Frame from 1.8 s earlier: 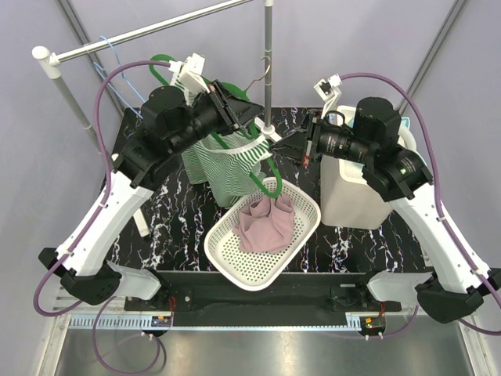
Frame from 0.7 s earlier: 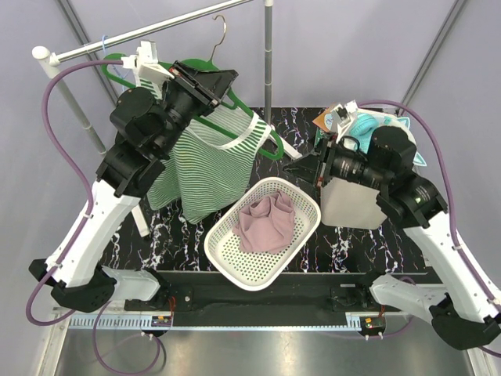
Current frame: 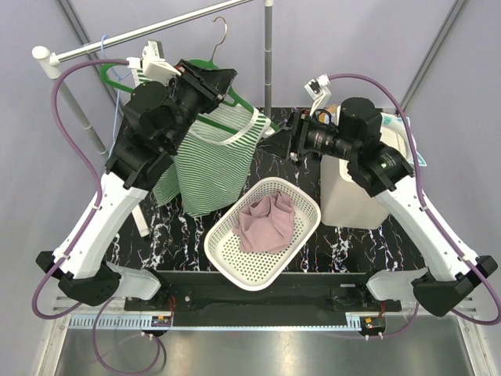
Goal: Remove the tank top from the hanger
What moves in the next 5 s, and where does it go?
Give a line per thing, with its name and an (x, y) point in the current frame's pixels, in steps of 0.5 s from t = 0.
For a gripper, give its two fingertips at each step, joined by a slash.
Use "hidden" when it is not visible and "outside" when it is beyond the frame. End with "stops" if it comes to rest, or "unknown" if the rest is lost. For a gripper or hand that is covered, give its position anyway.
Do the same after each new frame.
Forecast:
green and white striped tank top: (203, 151) (201, 152) (204, 154) (213, 156) (220, 159) (217, 158) (231, 157) (231, 156) (233, 154) (226, 166) (217, 175)
green plastic hanger: (196, 96) (194, 96) (195, 99) (198, 103) (201, 104) (225, 97) (239, 107) (231, 102) (225, 96) (233, 109) (235, 117)
robot's left gripper: (230, 74)/(233, 71) (228, 73)/(231, 70) (230, 74)/(233, 71) (229, 81)/(232, 78) (228, 76)/(230, 73) (239, 59)/(238, 55) (252, 64)/(247, 59) (216, 68)/(208, 64) (220, 59)/(213, 56) (225, 71)/(220, 66) (247, 76)/(243, 70)
robot's right gripper: (258, 145)/(268, 142) (251, 131)/(259, 130) (258, 127)/(258, 127) (289, 141)/(289, 141) (292, 162)/(292, 162) (272, 156)/(272, 156) (246, 119)/(246, 119) (250, 113)/(250, 113) (258, 100)/(258, 100) (227, 130)/(227, 130) (199, 137)/(199, 137)

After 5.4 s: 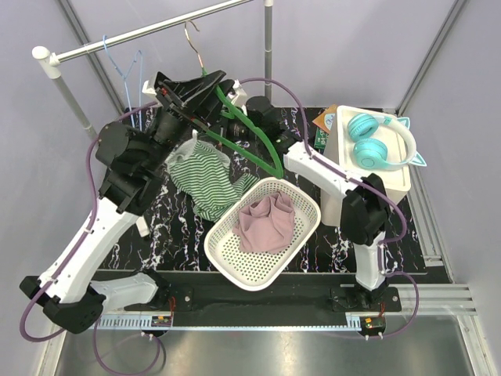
green and white striped tank top: (207, 178) (238, 167) (293, 170) (272, 185) (258, 193) (268, 209) (268, 227) (265, 243) (264, 247) (260, 247) (253, 244)
green plastic hanger: (226, 118) (205, 124) (191, 124) (193, 123) (195, 120) (196, 117) (197, 118) (198, 119) (199, 120) (200, 123) (201, 128)
robot's left gripper: (230, 78)/(225, 72) (209, 92)/(206, 88) (203, 90)/(200, 88) (206, 89)/(203, 86) (206, 87)/(203, 84) (210, 82)/(208, 80) (210, 84)/(208, 81) (211, 85)/(209, 82) (214, 88)/(212, 85) (214, 89)/(212, 86) (214, 97)/(213, 94)
robot's right gripper: (200, 137)/(200, 137) (228, 76)/(228, 76) (282, 41)/(282, 41) (253, 79)/(253, 79) (267, 133)/(267, 133) (287, 145)/(287, 145) (253, 163)/(253, 163) (253, 211)/(253, 211) (270, 244)/(270, 244) (266, 249)/(266, 249) (260, 240)/(280, 235)

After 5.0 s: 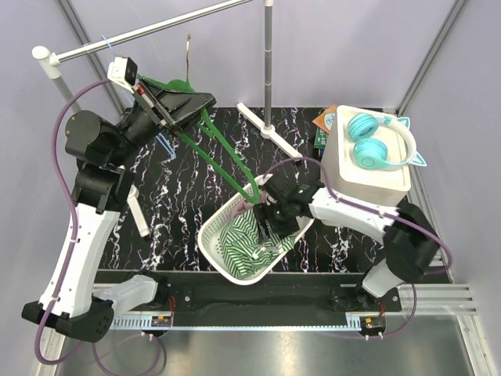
green plastic hanger: (200, 128) (205, 126) (210, 123) (215, 123) (219, 111) (196, 77) (187, 74) (179, 73) (190, 73) (223, 70) (250, 94)
light blue wire hanger: (139, 101) (139, 101) (139, 100) (138, 101) (137, 101) (133, 99) (125, 99) (120, 99) (127, 100) (140, 104) (161, 127)
white and silver clothes rack: (174, 100) (174, 100) (174, 100) (174, 100) (174, 100) (174, 100) (173, 99) (173, 99) (174, 100) (182, 106) (203, 119)
robot's left gripper: (213, 97)/(212, 94) (226, 95)/(226, 92) (230, 95)/(229, 91) (231, 99)/(231, 96) (234, 103)/(234, 96) (218, 119)/(219, 116) (200, 140)/(205, 143) (198, 155)/(206, 158) (198, 159)/(207, 161) (198, 175)/(207, 175) (199, 201)/(208, 200)
robot's right gripper: (261, 242)/(279, 237) (272, 207)/(294, 197) (264, 182)/(279, 167) (252, 167)/(252, 167) (262, 155)/(262, 155) (235, 120)/(235, 120) (215, 107)/(215, 107) (218, 112)/(218, 112) (216, 123)/(222, 121) (223, 130)/(247, 125) (238, 179)/(259, 176)

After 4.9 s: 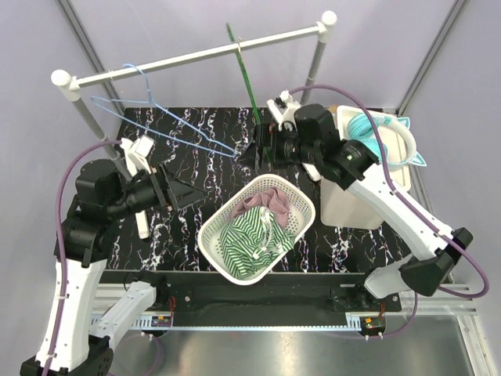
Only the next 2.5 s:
green plastic hanger: (248, 86) (257, 121) (234, 85) (236, 86) (238, 86) (239, 82)
light blue wire hanger: (159, 121) (166, 147) (157, 70) (156, 83) (154, 95) (151, 105)
white and silver clothes rack: (201, 115) (207, 134) (198, 104) stops
robot's left gripper: (198, 193)/(207, 192) (200, 195)/(208, 194) (200, 173)/(207, 171) (197, 173)/(204, 172) (199, 188)/(206, 188) (207, 216)/(210, 213)
robot's right gripper: (239, 162)/(262, 160) (229, 164)/(252, 161) (220, 137)/(244, 136) (235, 105)/(265, 105) (271, 158)/(298, 156) (261, 214)/(279, 215)

